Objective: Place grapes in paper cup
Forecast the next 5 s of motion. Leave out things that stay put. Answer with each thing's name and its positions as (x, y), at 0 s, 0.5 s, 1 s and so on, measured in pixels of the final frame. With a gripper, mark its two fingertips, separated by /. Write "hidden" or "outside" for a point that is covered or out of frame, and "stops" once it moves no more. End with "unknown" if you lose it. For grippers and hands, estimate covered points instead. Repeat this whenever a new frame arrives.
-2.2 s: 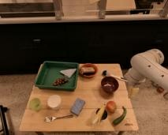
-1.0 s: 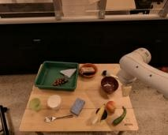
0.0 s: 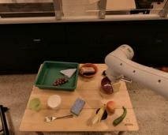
robot's right gripper: (116, 92)/(107, 75) (114, 90)/(104, 74) (112, 86)/(102, 71) (111, 85)/(101, 70) (110, 83)/(101, 69) (111, 83)/(101, 69) (112, 82)/(102, 68) (112, 82)/(103, 68) (114, 81)/(104, 68) (113, 82)/(103, 68) (114, 81)/(105, 68)

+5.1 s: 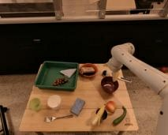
robot's right gripper: (114, 82)/(105, 68) (115, 81)/(106, 68) (115, 82)/(105, 69) (111, 79)/(100, 64) (102, 77)/(90, 63) (95, 74)/(82, 61) (87, 74)/(74, 62) (81, 77)/(67, 65) (79, 78)/(66, 66) (77, 78)/(64, 66) (75, 77)/(63, 66)

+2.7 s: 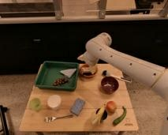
robot's right gripper: (93, 74)/(80, 61) (84, 75)/(70, 63) (80, 78)/(66, 66) (78, 77)/(65, 66) (77, 77)/(65, 66) (75, 78)/(63, 66) (75, 77)/(62, 66) (74, 77)/(61, 66) (73, 77)/(61, 67) (72, 77)/(59, 67) (72, 77)/(60, 68)

